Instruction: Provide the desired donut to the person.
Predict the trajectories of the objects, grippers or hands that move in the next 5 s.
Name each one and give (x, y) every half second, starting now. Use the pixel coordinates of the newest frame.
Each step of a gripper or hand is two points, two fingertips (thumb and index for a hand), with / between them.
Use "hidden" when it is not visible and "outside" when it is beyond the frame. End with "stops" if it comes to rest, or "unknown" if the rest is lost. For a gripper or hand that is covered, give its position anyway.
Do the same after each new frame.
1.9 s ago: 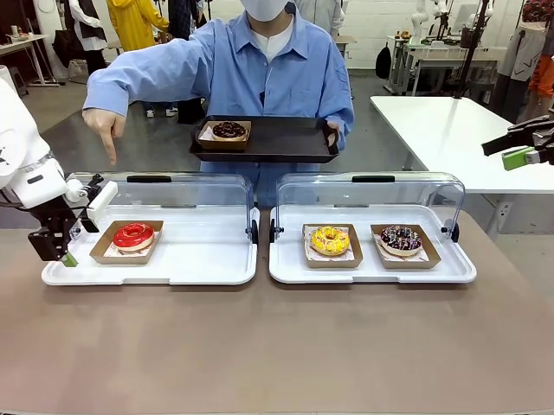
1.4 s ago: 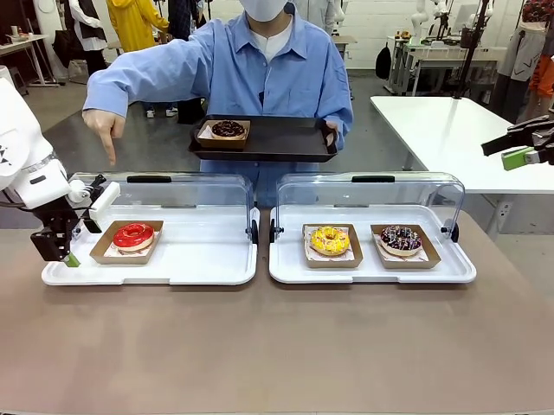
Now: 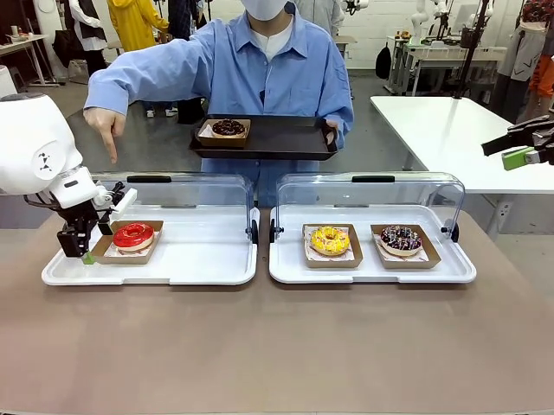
red glazed donut in paper box: (128, 241) (128, 241) (129, 241) (130, 240) (130, 240) (131, 240) (132, 239) (131, 239) (106, 228) (82, 218) (82, 201)
hand on the left: (118, 135)/(114, 163) (119, 135)/(115, 163) (119, 136)/(116, 163) (119, 136)/(115, 163) (118, 136)/(114, 163) (117, 136)/(113, 163) (129, 126)/(131, 137) (188, 127)/(190, 147) (194, 124)/(191, 142) (200, 120)/(192, 138) (196, 116)/(187, 134)
robot's left gripper: (90, 263)/(108, 236) (91, 266)/(109, 240) (92, 267)/(109, 242) (92, 270)/(109, 245) (98, 268)/(106, 256) (103, 263)/(104, 262) (103, 260)/(103, 260) (98, 258)/(99, 257) (58, 256)/(59, 256) (26, 238)/(27, 238) (34, 206)/(34, 206)

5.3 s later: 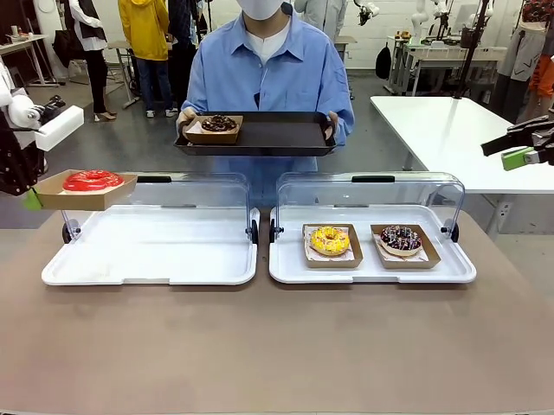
red glazed donut in paper box: (86, 190) (85, 188) (85, 188) (84, 187) (86, 176) (110, 146) (171, 143) (232, 141) (281, 140) (282, 145) (281, 149)
chocolate donut with pale sprinkles in paper box: (214, 129) (200, 138) (197, 154) stops
black serving tray: (255, 134) (247, 144) (247, 158) stops
hand on the left: (193, 114)/(183, 132) (177, 124)/(166, 143) (174, 135)/(163, 153) stops
hand on the right: (331, 113)/(326, 136) (324, 124)/(331, 146) (323, 134)/(332, 159) (323, 136)/(332, 162) (323, 136)/(331, 162) (322, 136)/(331, 161) stops
robot's left gripper: (36, 207)/(37, 206) (35, 206)/(35, 205) (35, 206)/(35, 205) (35, 206)/(35, 205) (28, 191)/(29, 190) (65, 159)/(65, 159) (173, 141)/(173, 140) (236, 152)/(236, 151) (254, 153)/(254, 153) (259, 159)/(259, 159) (255, 163)/(257, 157)

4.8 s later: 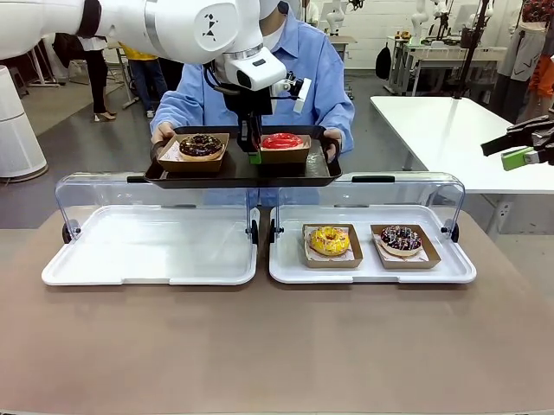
red glazed donut in paper box: (282, 148) (280, 151) (280, 152) (279, 151) (277, 150) (276, 149) (282, 144) (288, 139) (310, 131) (356, 119) (390, 110)
chocolate donut with pale sprinkles in paper box: (196, 151) (197, 153) (197, 153) (197, 151) (197, 150) (198, 150) (206, 145) (214, 141) (242, 135) (306, 128) (367, 124)
black serving tray: (244, 156) (245, 157) (246, 158) (245, 157) (245, 156) (246, 155) (253, 150) (260, 145) (285, 138) (339, 127) (382, 120)
hand on the left: (171, 133)/(160, 152) (173, 134)/(161, 153) (174, 135)/(162, 154) (174, 133)/(162, 152) (174, 133)/(162, 151) (174, 133)/(164, 151) (181, 129)/(172, 148) (187, 126)/(180, 146) (211, 124)/(209, 144) (273, 124)/(278, 139) (340, 124)/(350, 134)
hand on the right: (325, 132)/(329, 157) (325, 134)/(330, 158) (325, 135)/(331, 159) (324, 133)/(330, 158) (323, 132)/(329, 157) (323, 131)/(328, 155) (325, 128)/(332, 149) (328, 125)/(336, 144) (341, 118)/(351, 135) (367, 107)/(377, 119) (379, 99)/(388, 107)
robot's left gripper: (258, 162)/(258, 162) (251, 167)/(258, 145) (252, 163)/(257, 147) (247, 162)/(255, 138) (218, 160)/(233, 137) (68, 183)/(103, 156) (6, 188)/(41, 157) outside/(33, 174) outside/(33, 172) outside/(34, 172) (13, 200)/(46, 171)

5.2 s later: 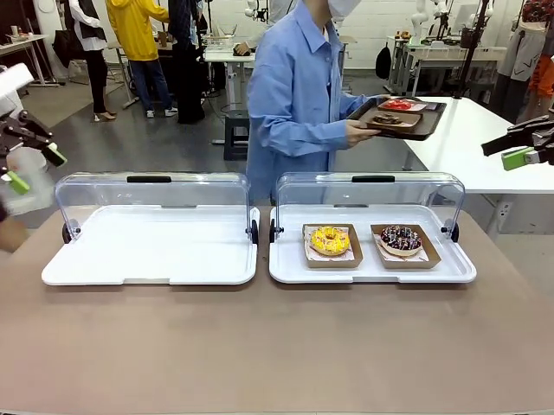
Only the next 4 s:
red glazed donut in paper box: (401, 107) (420, 114) (439, 121) (459, 128) (460, 136) stops
chocolate donut with pale sprinkles in paper box: (389, 122) (419, 129) (449, 137) (479, 144) (480, 151) stops
black serving tray: (397, 118) (421, 124) (445, 131) (468, 138) (470, 146) stops
hand on the left: (365, 124)/(379, 132) (404, 134)/(414, 143) (443, 143)/(450, 153) (482, 152)/(485, 163) (484, 161)/(490, 170) (483, 162)/(489, 170) stops
hand on the right: (381, 97)/(390, 104) (399, 103)/(404, 110) (417, 110)/(418, 117) (435, 116)/(433, 124) (436, 123)/(434, 131) stops
robot's left gripper: (27, 192)/(61, 166) (41, 181)/(64, 157) (35, 185)/(56, 161) (12, 185)/(41, 162) (0, 184)/(32, 161) stops

